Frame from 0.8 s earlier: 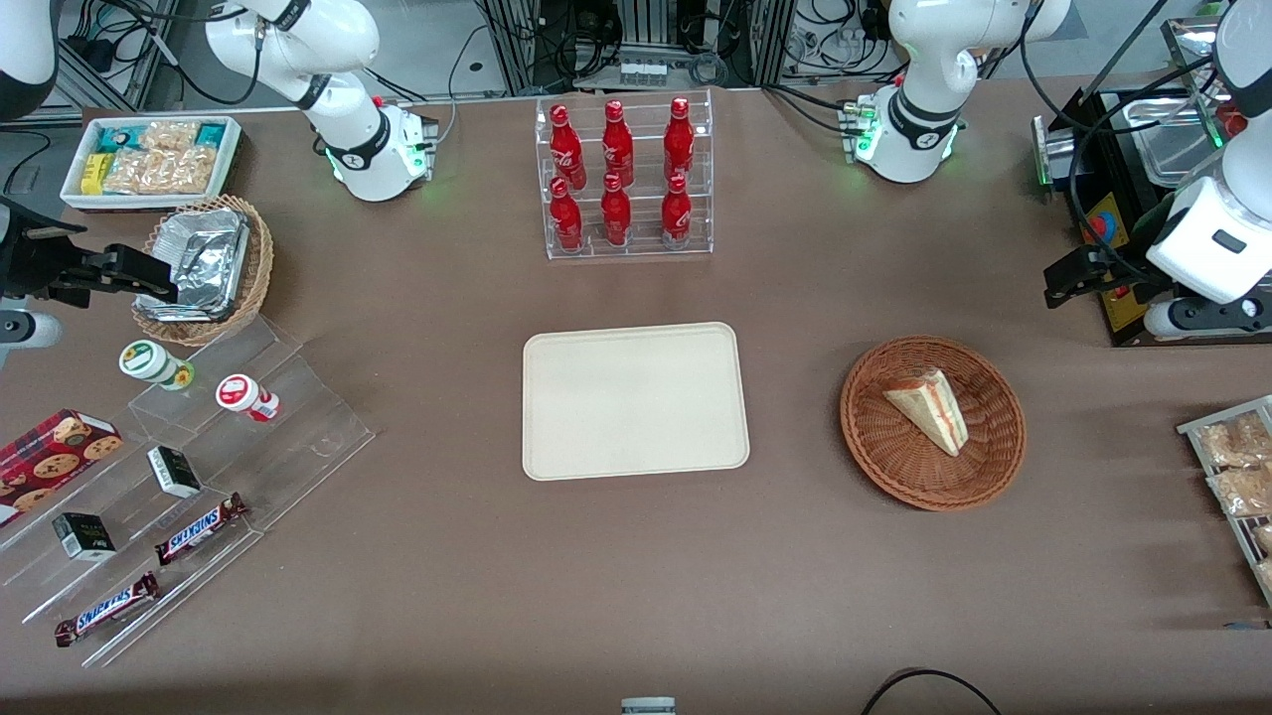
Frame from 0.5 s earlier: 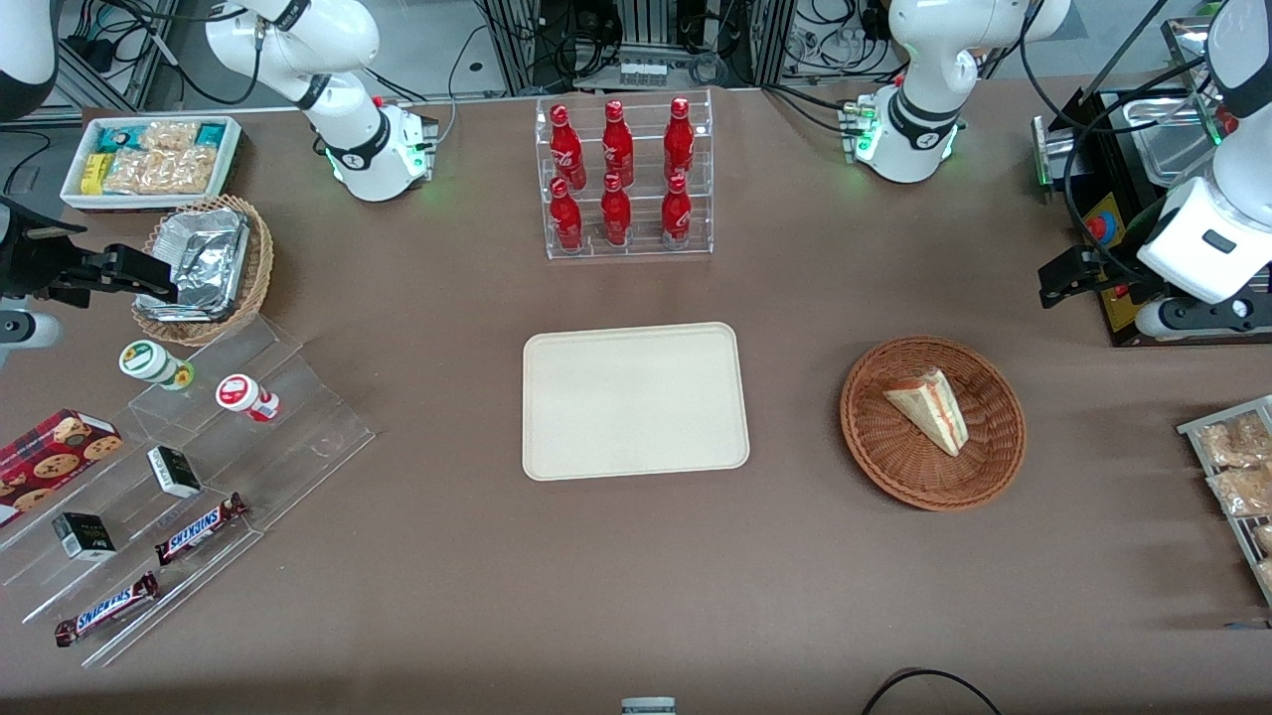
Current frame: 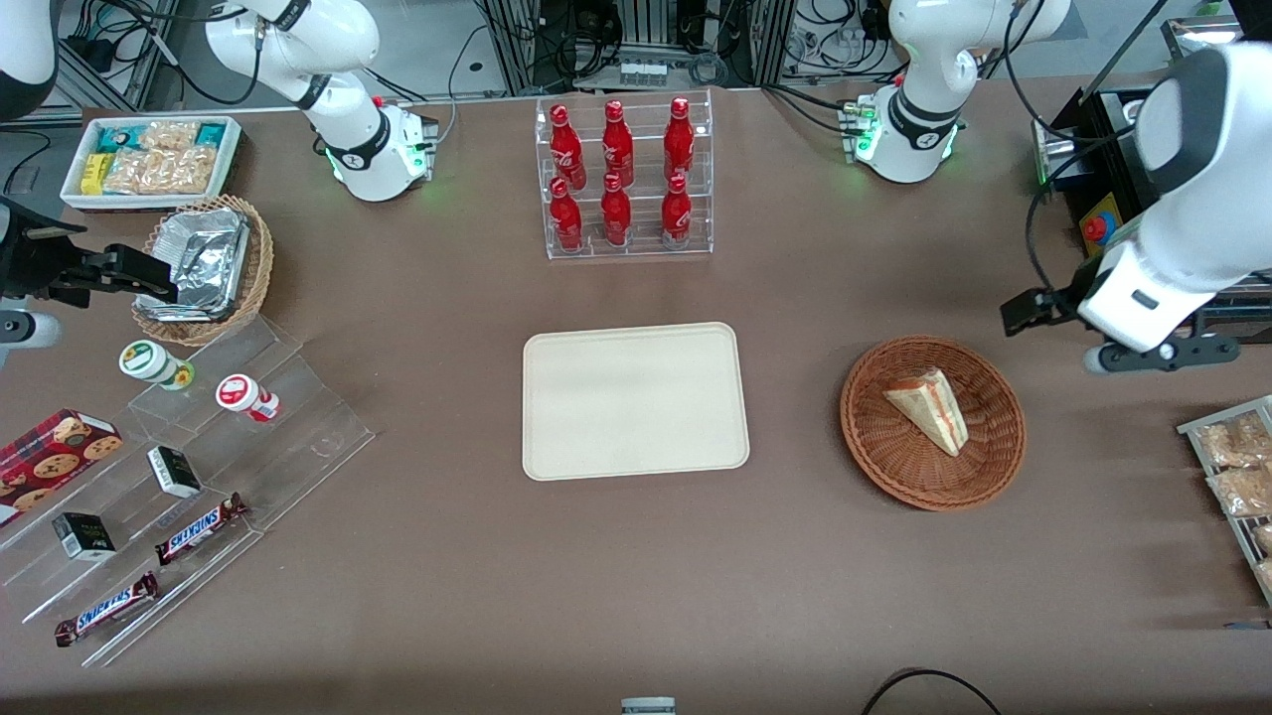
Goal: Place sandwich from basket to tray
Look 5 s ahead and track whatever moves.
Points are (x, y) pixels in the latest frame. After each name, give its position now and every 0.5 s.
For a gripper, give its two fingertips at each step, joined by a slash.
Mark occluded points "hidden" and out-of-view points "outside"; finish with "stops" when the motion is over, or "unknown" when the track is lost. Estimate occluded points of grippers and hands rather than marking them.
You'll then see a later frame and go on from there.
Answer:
triangular sandwich: (928, 409) (928, 409) (928, 409) (928, 409) (928, 409) (928, 409) (928, 409) (932, 410) (941, 413) (879, 409) (783, 403)
gripper: (1012, 327)/(1085, 320) (953, 373)/(1008, 349) (934, 381)/(982, 353) (918, 387)/(961, 361) (908, 392)/(949, 366) (911, 400)/(950, 374) (908, 404)/(948, 379) (918, 405)/(936, 393) (935, 400)/(944, 395) (906, 384)/(916, 380) (771, 369)/(781, 367)

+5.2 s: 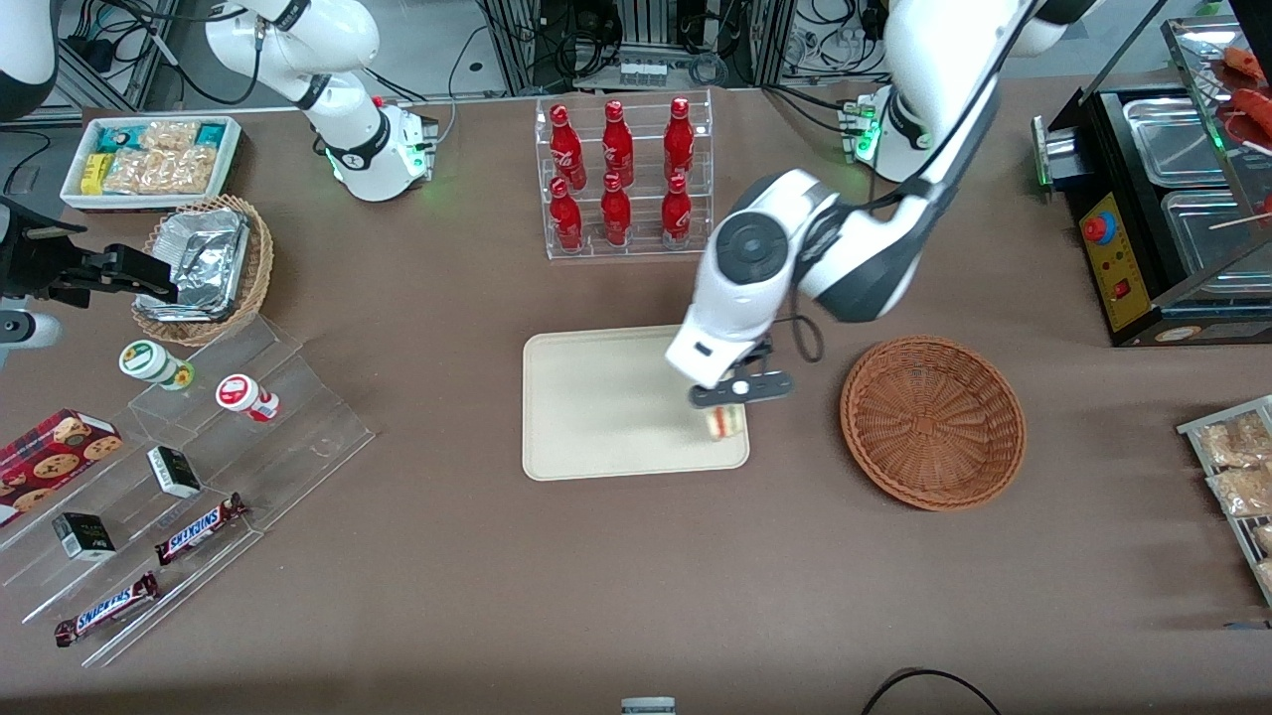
triangular sandwich: (718, 399) (655, 398) (641, 403) stops
gripper: (711, 372)/(721, 370) (648, 372)/(657, 372) (640, 386)/(649, 386) (634, 387)/(643, 387) (627, 386)/(649, 386) (614, 389)/(669, 385) (682, 375)/(744, 360) (808, 346)/(878, 325) (939, 325)/(1017, 310) (1030, 295)/(1112, 289) (1081, 276)/(1163, 272)

